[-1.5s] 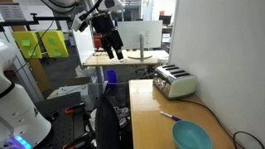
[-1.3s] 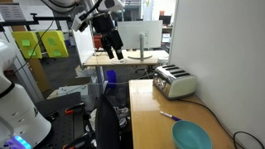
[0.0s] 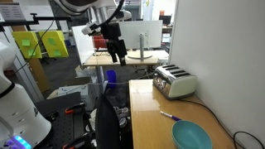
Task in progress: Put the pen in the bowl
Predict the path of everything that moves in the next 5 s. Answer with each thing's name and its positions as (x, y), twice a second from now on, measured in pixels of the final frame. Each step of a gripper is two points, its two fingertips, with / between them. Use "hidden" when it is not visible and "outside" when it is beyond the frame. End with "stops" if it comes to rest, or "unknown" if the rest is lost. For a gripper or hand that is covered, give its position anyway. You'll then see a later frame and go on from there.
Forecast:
purple and white pen: (171, 116) (171, 116) (171, 116) (171, 116) (171, 116) (171, 116) (173, 115) (177, 112) (181, 113) (183, 121) (186, 129)
gripper: (124, 65)/(116, 62) (147, 81)/(141, 73) (163, 98)/(161, 89) (165, 108)/(166, 98) (166, 114)/(168, 104) (164, 117)/(166, 109) (165, 115)/(166, 113) (168, 113)/(169, 111) (173, 110)/(173, 109) (175, 118)/(176, 116) (180, 125)/(181, 123)

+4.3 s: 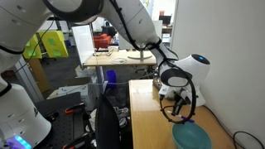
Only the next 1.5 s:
purple and white pen: (181, 117) (186, 125) (187, 133) (188, 140)
gripper: (173, 114)/(174, 113) (178, 122)/(178, 120) (180, 125)/(182, 120) (179, 115)/(180, 103)

